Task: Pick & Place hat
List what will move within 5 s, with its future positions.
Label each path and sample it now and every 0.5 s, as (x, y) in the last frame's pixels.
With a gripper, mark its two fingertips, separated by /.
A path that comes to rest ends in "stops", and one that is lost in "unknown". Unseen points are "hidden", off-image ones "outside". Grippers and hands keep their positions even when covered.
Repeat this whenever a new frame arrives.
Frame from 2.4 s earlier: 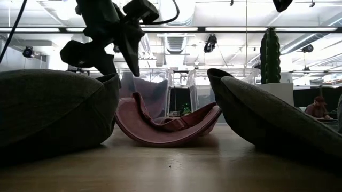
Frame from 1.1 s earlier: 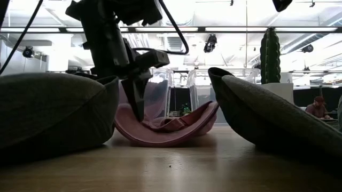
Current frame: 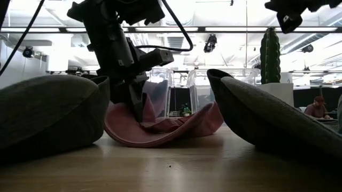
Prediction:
pink baseball cap: (163, 124) (175, 79) (181, 35) (162, 12) (148, 48) (147, 68) (145, 73) (144, 78) (143, 82) (142, 84) (143, 85)
robot's left gripper: (139, 114)/(139, 114) (146, 87)/(146, 87) (159, 18)/(159, 18) (140, 10)/(140, 10) (130, 43)/(130, 43) (129, 61)/(129, 61) (128, 65)/(129, 65) (128, 66)/(130, 65) (129, 66)/(130, 65) (127, 65)/(135, 60) (132, 47)/(139, 42)
robot's right gripper: outside/(266, 5) (274, 12)/(271, 16) (279, 14)/(275, 18) (286, 9)/(281, 15) stops

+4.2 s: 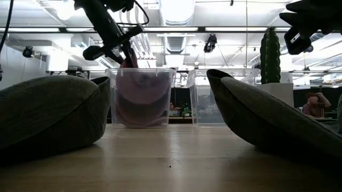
pink baseball cap: (142, 83) (143, 84) (143, 86) (143, 89) stops
robot's left gripper: (128, 67)/(131, 65) (130, 58)/(138, 54) (132, 48)/(140, 44) (129, 74)/(137, 72) (134, 52)/(141, 49) (136, 1)/outside outside (47, 8)/outside outside outside outside

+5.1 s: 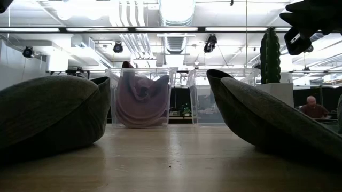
dark grey baseball cap: (47, 117) (47, 117) (47, 117) (47, 117) (47, 117) (47, 117) (47, 117) (50, 117) (51, 116) (65, 75) (76, 42)
robot's left gripper: outside outside outside outside outside outside outside outside outside outside (60, 9)/(60, 9)

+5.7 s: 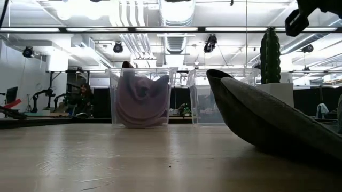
dark grey baseball cap: hidden (203, 8) (205, 12) (206, 12) (207, 10) (207, 10) (210, 7) (209, 9) (210, 8) (212, 7) (213, 7)
robot's left gripper: outside (175, 5)/(175, 5) (178, 7)/(178, 7) (180, 8)/(181, 8) (179, 6)/(179, 6) (179, 6)/(180, 6) (181, 2)/(181, 2) (181, 3)/(181, 2) (182, 1)/(182, 1) (182, 1)/outside (183, 1)/outside

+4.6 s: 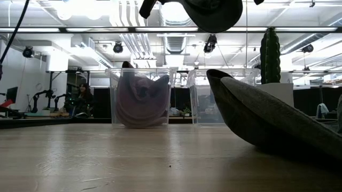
dark grey baseball cap: (212, 7) (213, 7) (213, 10) (219, 19) (220, 34) (220, 49) (220, 65) (221, 70) (222, 75) (222, 79) (222, 86)
robot's left gripper: (182, 1)/outside (183, 1)/outside (181, 5)/outside outside outside (150, 3)/(159, 1) (149, 5)/(158, 3) (150, 7)/(159, 5) (152, 17)/(160, 14) (125, 16)/(131, 10) (119, 17)/(125, 11)
robot's right gripper: outside outside outside (227, 3)/(227, 3) (232, 30)/(232, 30) (227, 46)/(227, 46) (231, 52)/(231, 52) (232, 57)/(232, 57) (233, 61)/(233, 61) (230, 63)/(231, 63) (227, 64)/(230, 65)

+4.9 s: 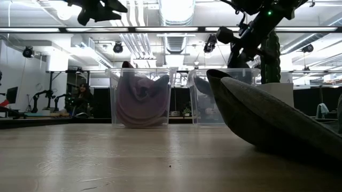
dark grey baseball cap: (222, 83) (223, 95) (224, 107) stops
robot's left gripper: (119, 16)/(125, 10) (119, 17)/(125, 12) (118, 20)/(124, 15) (120, 19)/(125, 11) (120, 16)/(123, 6) (119, 19)/(122, 9) (119, 19)/(122, 9) (118, 20)/(122, 11) (118, 23)/(121, 13) stops
robot's right gripper: (228, 65)/(230, 65) (223, 63)/(229, 67) (215, 48)/(219, 51) (258, 15)/(259, 23) outside outside outside outside outside (340, 91)/(340, 91) outside

